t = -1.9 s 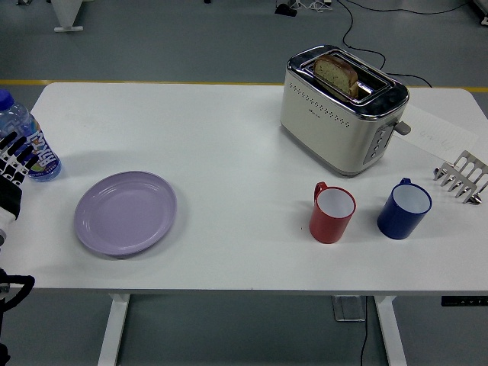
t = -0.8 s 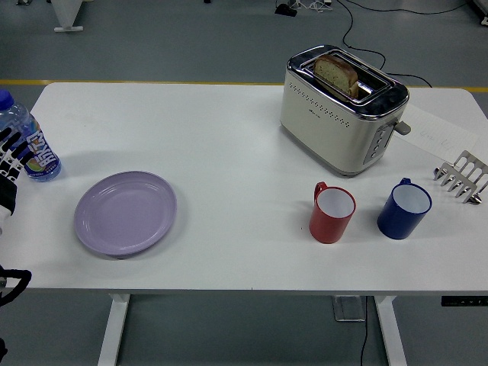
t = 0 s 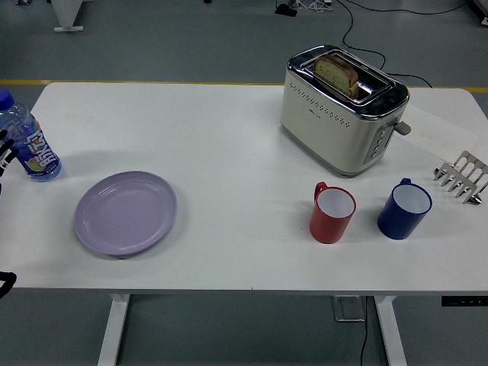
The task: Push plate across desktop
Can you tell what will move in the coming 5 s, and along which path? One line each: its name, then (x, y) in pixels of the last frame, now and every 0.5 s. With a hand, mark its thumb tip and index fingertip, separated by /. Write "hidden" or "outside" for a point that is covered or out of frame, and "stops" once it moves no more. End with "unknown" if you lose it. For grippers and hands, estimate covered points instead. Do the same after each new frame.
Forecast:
black and white robot hand: (0, 142)/(0, 128) (0, 148)/(0, 135) (0, 149)/(0, 136) outside (0, 153)/(2, 143) (0, 154)/(5, 143) (0, 162)/(11, 152) (0, 172)/(21, 165) (23, 178)/(46, 173) (37, 180)/(59, 176) (48, 180)/(70, 176)

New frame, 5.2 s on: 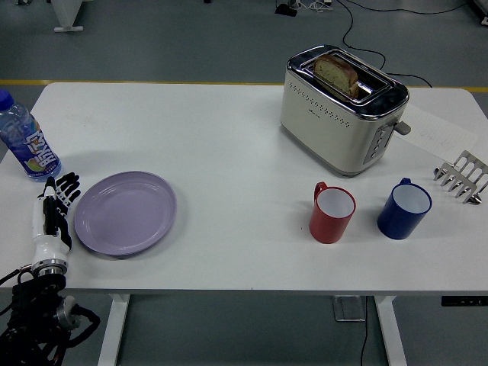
purple plate: (125, 213) (127, 213) (141, 213) (157, 216) (168, 219) (186, 226) (201, 233) (214, 238) (218, 240) stops
black and white robot hand: (51, 178)/(73, 175) (63, 177)/(85, 174) (82, 177)/(104, 174) (98, 173)/(120, 171) (109, 173)/(131, 171) (129, 177)/(152, 176) (146, 180)/(169, 179) (160, 182)/(183, 182) (154, 170)/(177, 170) (137, 149)/(161, 149) (60, 140)/(88, 140)

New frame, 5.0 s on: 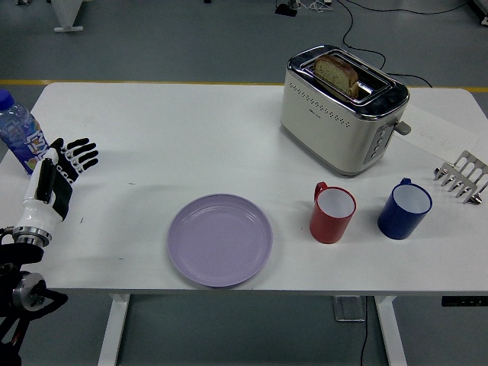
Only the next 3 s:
black and white robot hand: (60, 140)/(88, 140) (5, 156)/(32, 149) (1, 160)/(28, 152) (3, 164)/(29, 158) (6, 161)/(33, 155) (11, 156)/(39, 151) (12, 156)/(39, 152)

